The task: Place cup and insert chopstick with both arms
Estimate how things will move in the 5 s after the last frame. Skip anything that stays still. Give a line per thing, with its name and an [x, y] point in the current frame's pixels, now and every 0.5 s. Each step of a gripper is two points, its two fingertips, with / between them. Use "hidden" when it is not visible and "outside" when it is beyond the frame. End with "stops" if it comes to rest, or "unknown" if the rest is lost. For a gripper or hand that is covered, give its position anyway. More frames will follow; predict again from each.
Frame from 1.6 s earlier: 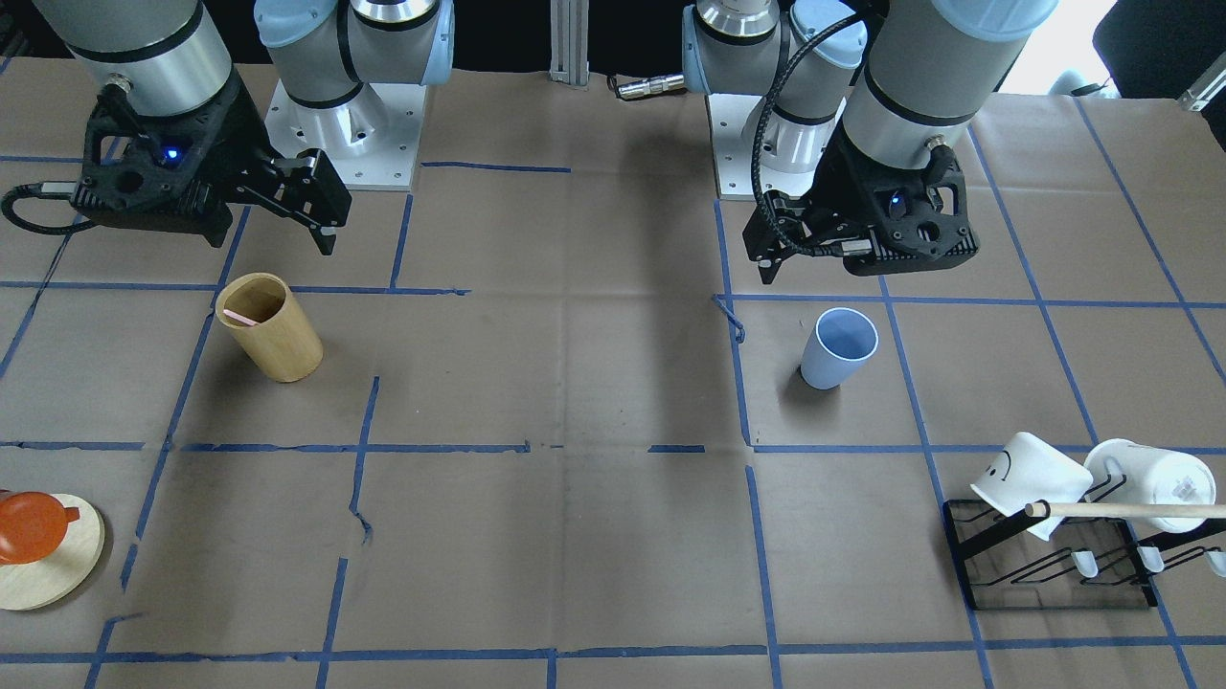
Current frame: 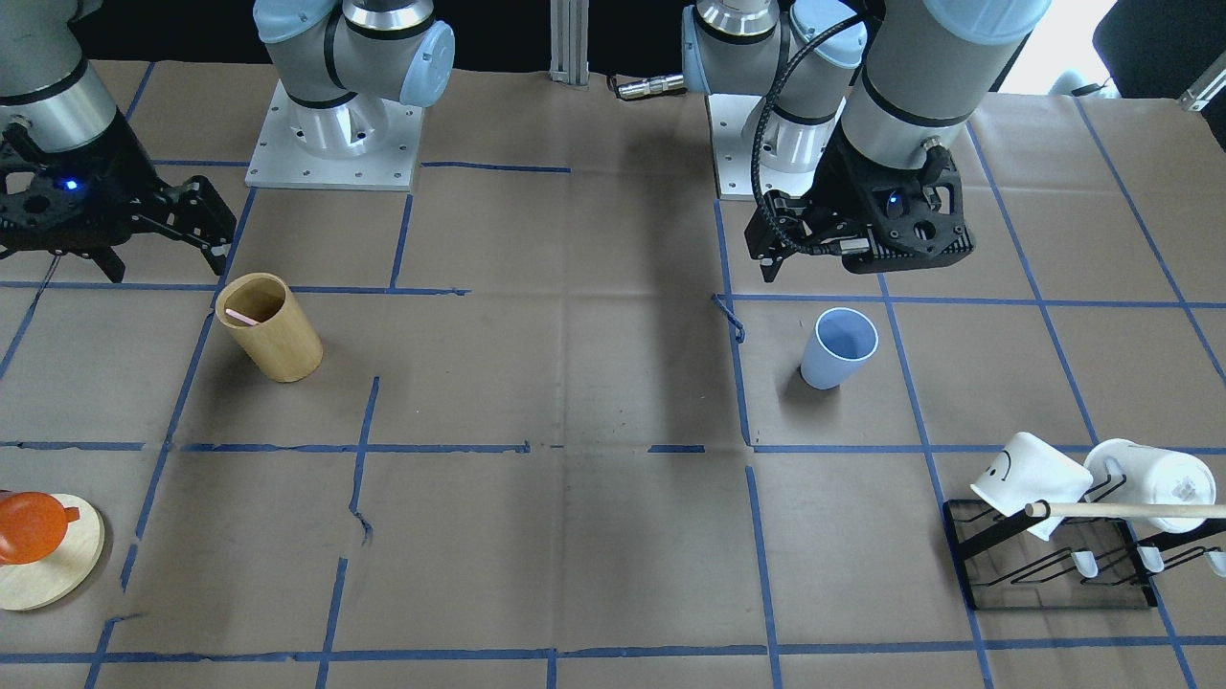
light blue cup: [837, 348] [837, 348] [837, 348] [836, 350] [832, 354] [828, 359] [754, 388] [651, 418] [604, 420] [573, 420] [569, 419]
pink chopstick: [257, 325] [257, 325] [257, 325] [253, 322] [236, 309] [219, 296] [226, 272] [246, 254] [253, 257] [258, 260] [261, 265]
robot's left gripper: [857, 266]/[770, 274] [858, 288]/[779, 299] [855, 314]/[787, 324] [836, 322]/[777, 332] [811, 333]/[792, 336] [808, 342]/[804, 343] [752, 371]/[748, 373] [620, 411]/[616, 412] [557, 403]/[552, 404] [561, 401]/[536, 406] [628, 364]/[548, 374]
robot's right gripper: [214, 266]/[119, 272] [256, 307]/[169, 312] [279, 315]/[195, 320] [256, 324]/[222, 327] [234, 327]/[229, 327] [195, 307]/[189, 307] [192, 256]/[186, 256] [221, 267]/[214, 266] [227, 271]/[221, 271] [231, 275]/[225, 274] [235, 279]/[229, 278]

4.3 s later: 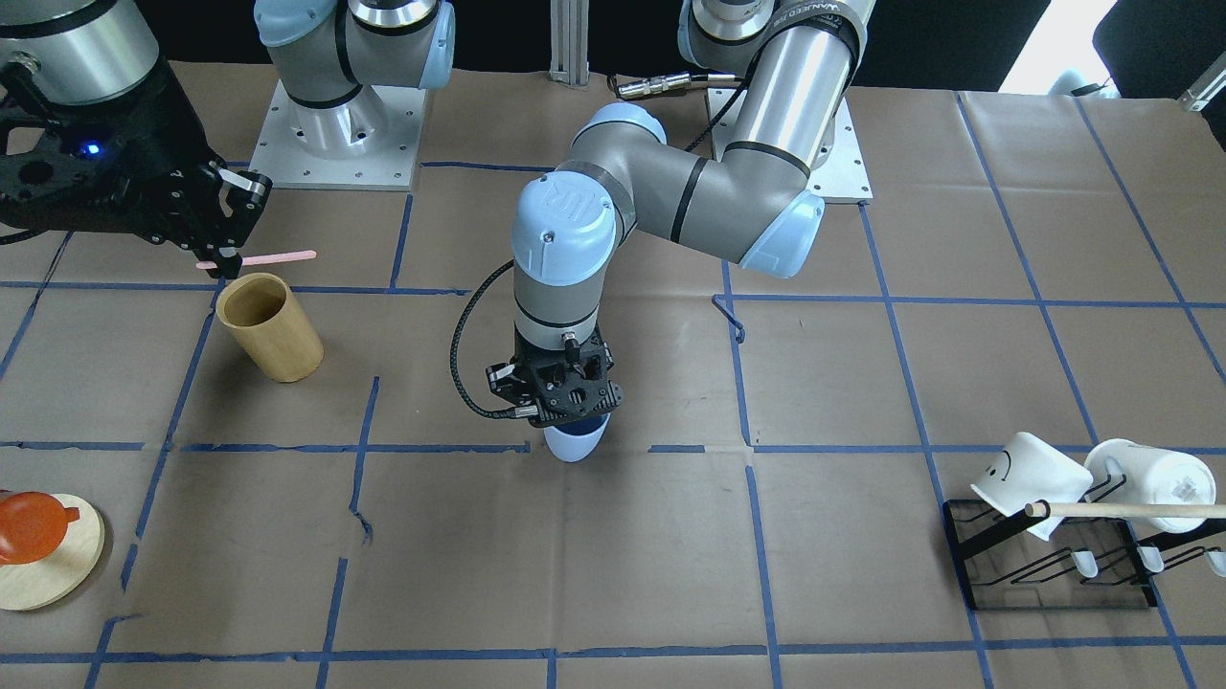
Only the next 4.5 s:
pink chopstick: [257, 258] [260, 264] [262, 266] hidden hidden hidden hidden hidden [575, 434] [575, 434]
robot's left gripper: [553, 405]/[544, 407] [591, 386]/[527, 396] [717, 317]/[632, 321] [841, 284]/[753, 284] [874, 270]/[785, 272] stops
robot's right gripper: [230, 273]/[223, 273] [235, 278]/[228, 278] [248, 289]/[242, 289] [397, 359]/[390, 358] [515, 416]/[509, 415] [533, 453]/[527, 452] [560, 456]/[553, 455] [587, 453]/[520, 444] [471, 380]/[366, 370] [341, 283]/[239, 275]

